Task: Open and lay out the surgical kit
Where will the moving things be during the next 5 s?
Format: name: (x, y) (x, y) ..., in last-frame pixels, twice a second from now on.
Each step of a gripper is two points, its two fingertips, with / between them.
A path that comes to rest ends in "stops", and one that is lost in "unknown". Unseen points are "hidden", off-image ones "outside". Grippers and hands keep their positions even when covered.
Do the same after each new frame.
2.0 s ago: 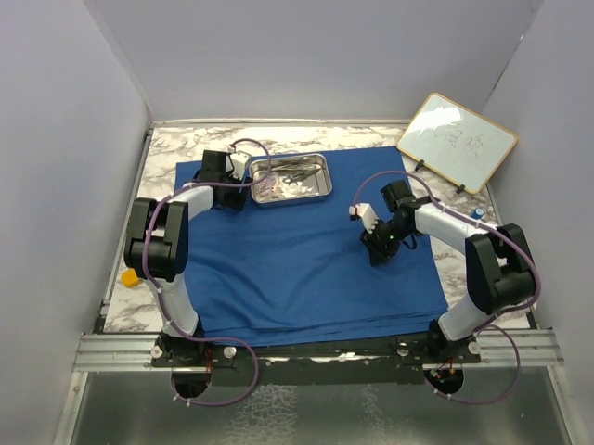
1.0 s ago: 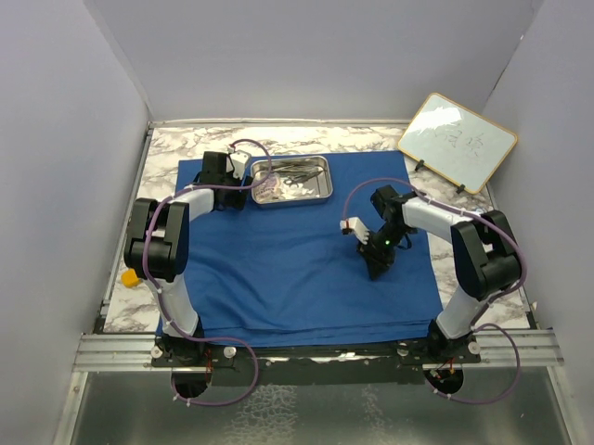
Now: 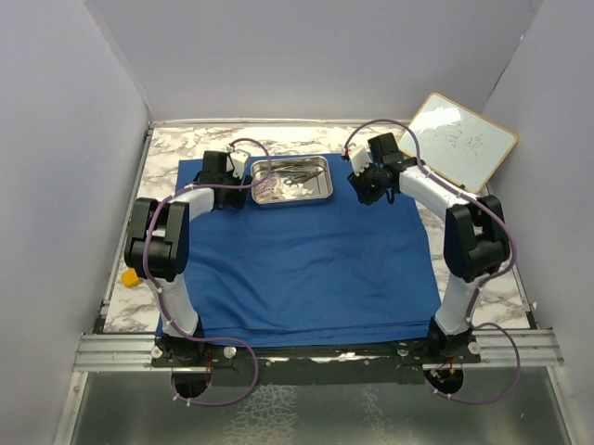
blue surgical drape: (297, 248) (297, 248) (295, 242) (295, 235) stops
steel instrument tray: (291, 181) (291, 180) (291, 174) (291, 167) stops
robot's left gripper: (222, 192)/(241, 200) (221, 186)/(240, 193) (223, 174)/(240, 180) (224, 168)/(241, 174) (215, 163)/(239, 172) (161, 212)/(187, 219) (151, 274)/(168, 278) (163, 293)/(174, 296) (164, 296)/(172, 299) (165, 299)/(165, 299) (156, 297)/(160, 298)
robot's right gripper: (359, 201)/(365, 195) (355, 191)/(361, 187) (355, 184)/(360, 181) (354, 177)/(360, 174) (358, 167)/(369, 160) (364, 188)/(375, 178) (365, 204)/(374, 196) (365, 208)/(374, 200) stops

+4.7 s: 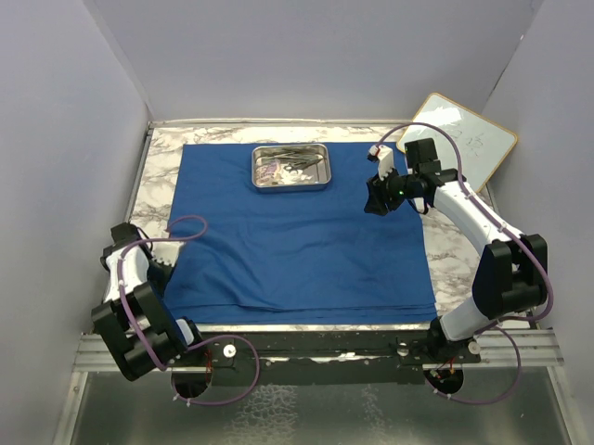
robot's left gripper: (161, 301)/(161, 301) (158, 297)/(167, 300) (164, 298)/(174, 301) (165, 299)/(173, 302) (168, 301)/(168, 301) (166, 301)/(167, 301) (157, 306)/(158, 306) (151, 309)/(158, 313) (153, 254)/(176, 268) (277, 215)/(286, 241) (374, 256)/(372, 284)
robot's right gripper: (366, 209)/(373, 201) (365, 209)/(373, 202) (365, 209)/(373, 202) (365, 210)/(373, 202) (365, 211)/(372, 204) (365, 212)/(372, 205) (365, 213)/(372, 206) (365, 215)/(372, 207) (388, 253)/(392, 241) (392, 203)/(404, 195) (402, 195)/(415, 190)

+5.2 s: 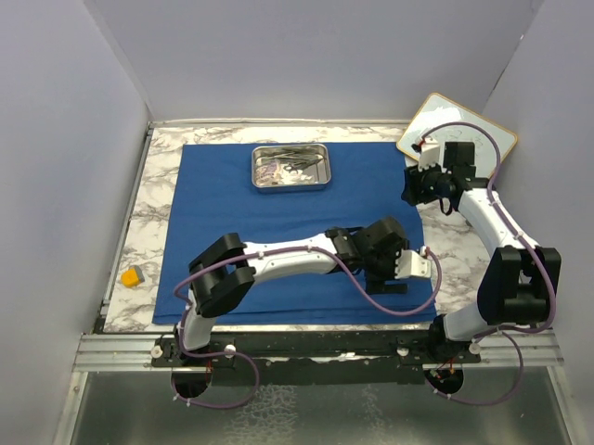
robot's left gripper: (391, 265)/(389, 292) (398, 286)/(396, 312) (394, 288)/(392, 310) (393, 296)/(392, 306) (392, 301)/(392, 302) (393, 303)/(393, 304) (394, 306)/(394, 307) (394, 311)/(394, 314) (396, 299)/(393, 326) (357, 258)/(358, 285) (332, 242)/(337, 265)
robot's right gripper: (403, 196)/(416, 191) (403, 195)/(416, 190) (401, 195)/(414, 190) (401, 195)/(413, 190) (401, 195)/(413, 190) (401, 196)/(412, 191) (400, 197)/(412, 191) (399, 197)/(411, 192) (396, 201)/(407, 196) stops

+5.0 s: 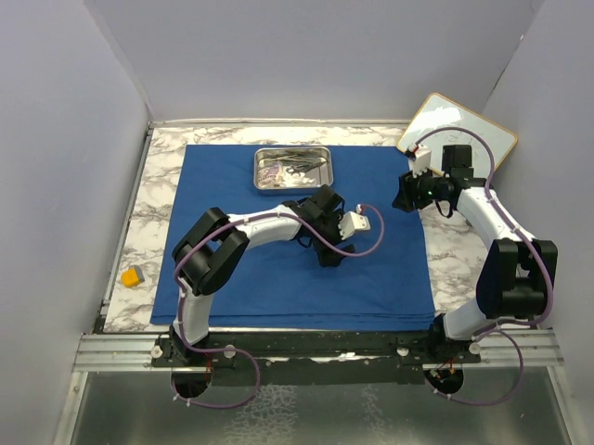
robot's left gripper: (332, 242)/(337, 264) (335, 252)/(338, 272) (337, 229)/(342, 251) (344, 227)/(351, 245) (346, 238)/(351, 256) (349, 240)/(351, 258) (350, 234)/(353, 254) (330, 207)/(340, 225) (322, 216)/(333, 232) stops
robot's right gripper: (394, 204)/(404, 198) (394, 204)/(404, 199) (394, 204)/(404, 199) (394, 204)/(403, 199) (391, 208)/(401, 204) (388, 215)/(395, 212) (388, 225)/(395, 221) (372, 227)/(379, 222) (377, 240)/(384, 234) (387, 247)/(393, 239) (400, 255)/(406, 245)

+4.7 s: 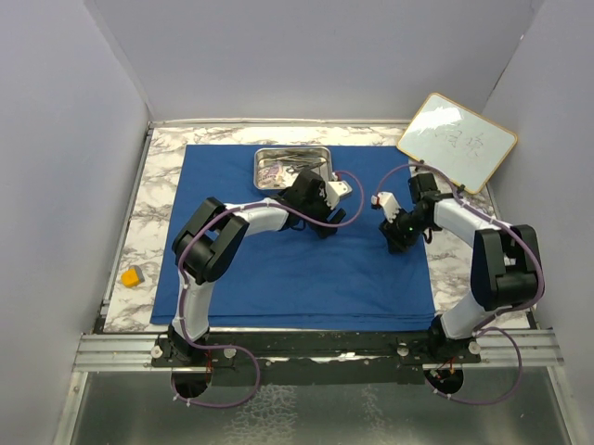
robot's left gripper: (321, 215)/(334, 231) (320, 216)/(332, 233) (316, 221)/(327, 239) (305, 226)/(314, 245) (296, 227)/(306, 248) (296, 233)/(304, 255) (299, 241)/(303, 264) (312, 265)/(309, 288) (329, 263)/(325, 285) (338, 257)/(339, 274) (343, 274)/(342, 286)
robot's right gripper: (392, 251)/(397, 243) (410, 261)/(416, 252) (396, 227)/(402, 218) (360, 206)/(366, 199) (353, 205)/(358, 199) (354, 214)/(359, 209) (354, 214)/(360, 209) (354, 213)/(360, 209) (355, 212)/(361, 207) stops

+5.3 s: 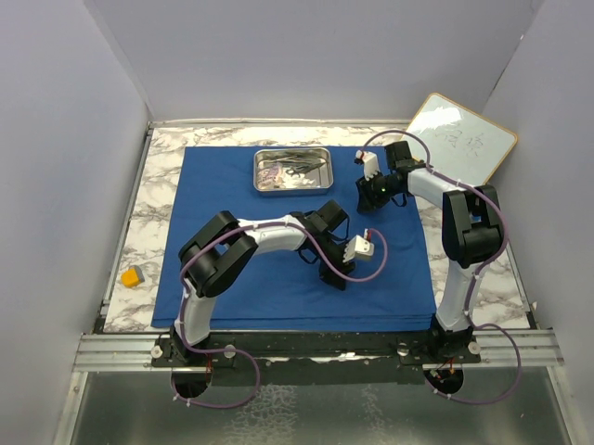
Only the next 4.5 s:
steel instrument tray: (293, 171) (293, 171) (293, 171) (293, 171) (293, 171) (293, 171) (293, 171) (326, 172) (347, 172) (353, 178)
robot's left gripper: (346, 283)/(344, 292) (346, 297)/(344, 304) (342, 299)/(337, 311) (298, 225)/(305, 245) (215, 175)/(244, 189) (213, 169)/(242, 176) (246, 164)/(263, 166) (282, 174)/(291, 174) (314, 175)/(323, 175) (317, 176)/(323, 176)
robot's right gripper: (359, 210)/(364, 206) (359, 210)/(365, 205) (364, 200)/(372, 193) (371, 198)/(384, 187) (377, 205)/(400, 188) (368, 179)/(392, 164) (359, 195)/(379, 180) (362, 196)/(382, 182) (372, 193)/(396, 182) (373, 194)/(396, 183)

